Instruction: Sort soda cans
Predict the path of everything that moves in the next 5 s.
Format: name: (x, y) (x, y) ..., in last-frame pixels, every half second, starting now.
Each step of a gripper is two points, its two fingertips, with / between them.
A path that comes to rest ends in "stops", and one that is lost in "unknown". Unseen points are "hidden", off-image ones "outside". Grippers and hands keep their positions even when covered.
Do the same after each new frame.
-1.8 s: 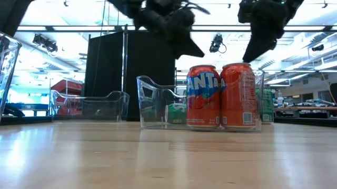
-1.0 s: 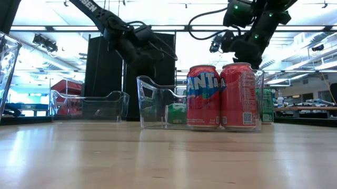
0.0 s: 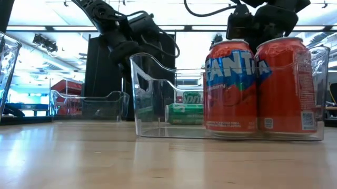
green Sprite can: (185, 114) (185, 114) (185, 114) (188, 114) (189, 114) (176, 97) (161, 91) (159, 101) (160, 104) (162, 111) (163, 114)
robot's left gripper: (155, 99)/(155, 99) (152, 68)/(152, 68) (137, 70)/(137, 70) (134, 73)/(134, 73) (133, 75)/(133, 75) (135, 67)/(135, 67) (136, 53)/(136, 53) (136, 53)/(136, 53) (135, 55)/(135, 55) (134, 58)/(134, 58) (131, 63)/(131, 63)
robot's right gripper: (243, 81)/(243, 81) (217, 70)/(217, 72) (175, 71)/(177, 73) (174, 100)/(172, 99) (181, 121)/(179, 117) (164, 84)/(168, 85) (147, 72)/(154, 77) (145, 92)/(152, 94) (144, 94)/(155, 97) (151, 105)/(158, 106) (146, 95)/(153, 100)

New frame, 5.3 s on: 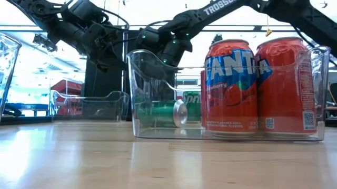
green Sprite can: (164, 114) (161, 113) (163, 113) (175, 114) (183, 114) (184, 114) (182, 114) (172, 114) (171, 114) (170, 98) (169, 64)
robot's left gripper: (128, 68)/(128, 68) (131, 64)/(131, 64) (132, 35)/(132, 35) (131, 39)/(131, 39) (131, 41)/(131, 41) (130, 44)/(130, 44) (130, 44)/(130, 44) (130, 45)/(130, 45) (129, 45)/(129, 45) (131, 43)/(131, 43) (132, 37)/(132, 37)
robot's right gripper: (142, 114)/(148, 117) (143, 102)/(148, 104) (153, 62)/(154, 63) (154, 100)/(161, 102) (148, 97)/(159, 102) (162, 102)/(174, 101) (156, 102)/(167, 104) (153, 99)/(167, 99) (150, 107)/(164, 110) (149, 110)/(160, 113) (149, 55)/(156, 60)

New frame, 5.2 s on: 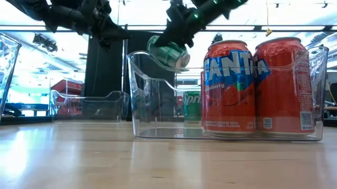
green Sprite can: (168, 53) (164, 55) (160, 57) (158, 58) (158, 57) (157, 58) (156, 61) (143, 63) (113, 68) (93, 78) (86, 86)
robot's left gripper: (131, 35)/(131, 35) (132, 33)/(132, 33) (145, 32)/(147, 17) (141, 46)/(149, 25) (141, 54)/(150, 32) (146, 54)/(154, 37) (147, 54)/(154, 39) (141, 52)/(148, 39) (103, 61)/(112, 56) (86, 66)/(96, 64) (82, 76)/(93, 74)
robot's right gripper: (155, 45)/(161, 51) (149, 47)/(157, 50) (148, 47)/(155, 50) (147, 45)/(154, 48) (146, 45)/(154, 48) (146, 45)/(154, 48) (146, 44)/(154, 49) (151, 36)/(162, 42) (161, 34)/(173, 38) (166, 42)/(171, 44) (162, 50)/(162, 50)

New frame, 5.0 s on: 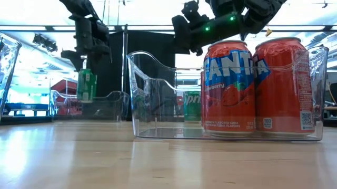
green Sprite can: (86, 86) (93, 99) (94, 104) (90, 104) stops
robot's left gripper: (82, 76)/(93, 74) (88, 89)/(99, 88) (89, 95)/(100, 94) (83, 93)/(96, 95) (92, 86)/(104, 88) (124, 64)/(134, 61) (134, 63)/(142, 56) (125, 74)/(134, 67) (123, 76)/(131, 70) (121, 78)/(130, 72) (119, 82)/(128, 78)
robot's right gripper: (162, 50)/(162, 50) (161, 51)/(161, 51) (162, 52)/(162, 52) (162, 52)/(162, 52) (167, 53)/(170, 54) (184, 69)/(192, 72) (185, 86)/(196, 88) (184, 88)/(192, 89) (186, 83)/(196, 85) (185, 85)/(195, 87) (184, 92)/(192, 93)

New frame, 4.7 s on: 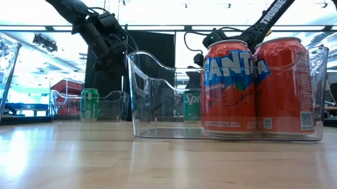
green Sprite can: (90, 104) (90, 104) (92, 104) (107, 104) (114, 104) (118, 104) stops
green Sprite can: (192, 106) (190, 106) (189, 104) (190, 104) (179, 84) (165, 59) (149, 87) (151, 103) stops
clear plastic bin: (90, 107) (90, 107) (93, 107) (108, 107) (115, 107) (120, 107) stops
robot's left gripper: (119, 82)/(127, 77) (115, 87)/(125, 85) (118, 99)/(126, 99) (138, 98)/(144, 98) (152, 93)/(158, 92) (137, 65)/(143, 63) (120, 64)/(125, 63) (118, 71)/(123, 69) (118, 71)/(122, 70) (119, 70)/(123, 69) (122, 68)/(126, 66)
robot's right gripper: (184, 92)/(194, 94) (184, 91)/(190, 92) (183, 86)/(189, 87) (182, 85)/(189, 86) (184, 68)/(190, 70) (163, 40)/(168, 45) (143, 65)/(149, 68) (144, 86)/(150, 87) (142, 86)/(151, 88) (159, 59)/(167, 62) (214, 66)/(214, 66)

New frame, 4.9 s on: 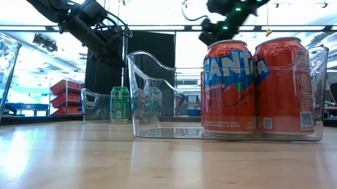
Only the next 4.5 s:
green Sprite can: hidden hidden hidden hidden hidden hidden (191, 72) (161, 95) (156, 104) (154, 104)
robot's right gripper: (203, 64)/(204, 64) (240, 73)/(248, 74) (249, 88)/(267, 87) (252, 98)/(269, 96) (251, 91)/(264, 89) (234, 58)/(245, 58) (182, 59)/(191, 64) (154, 84)/(162, 86) (147, 93)/(155, 94) (143, 92)/(154, 93)

